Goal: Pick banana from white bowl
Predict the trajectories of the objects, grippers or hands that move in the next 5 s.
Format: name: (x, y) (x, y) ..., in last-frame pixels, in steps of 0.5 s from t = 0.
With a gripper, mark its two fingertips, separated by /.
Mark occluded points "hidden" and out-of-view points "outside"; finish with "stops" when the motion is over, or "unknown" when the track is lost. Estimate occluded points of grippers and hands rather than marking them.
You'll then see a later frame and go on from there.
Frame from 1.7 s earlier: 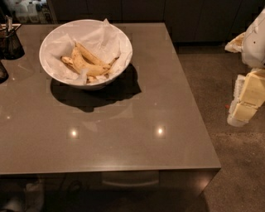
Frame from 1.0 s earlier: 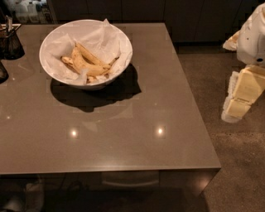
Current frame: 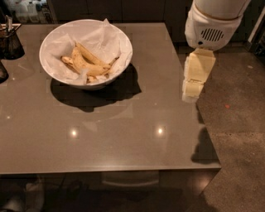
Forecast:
robot gripper: (189, 100)/(188, 35) (168, 88)/(170, 26) (147, 77)/(150, 18) (131, 69)/(134, 13) (118, 60)/(123, 8) (103, 55)/(108, 6) (91, 52)/(97, 6) (79, 53)/(88, 8) (70, 57)/(82, 15) (73, 57)/(87, 18) (74, 61)/(89, 24)

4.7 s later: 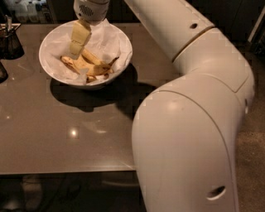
robot gripper: (73, 58)/(88, 19) (74, 62)/(90, 27) (74, 67)/(92, 35) (75, 70)/(92, 42) (76, 70)/(91, 47) (78, 70)/(90, 52) (78, 71)/(88, 56) (78, 72)/(87, 59) (77, 72)/(86, 61) (78, 71)/(85, 60) (78, 70)/(85, 58)

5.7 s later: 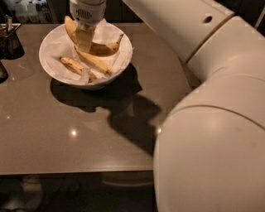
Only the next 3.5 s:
curved yellow banana: (89, 43) (87, 44) (87, 45) (86, 46) (80, 43) (72, 44) (71, 44) (63, 52)
robot gripper: (83, 52)/(89, 41) (81, 53)/(87, 42) (81, 53)/(87, 42) (82, 54)/(89, 43) (77, 52)/(83, 41) (69, 52)/(76, 42) (67, 53)/(75, 42) (57, 61)/(66, 50)

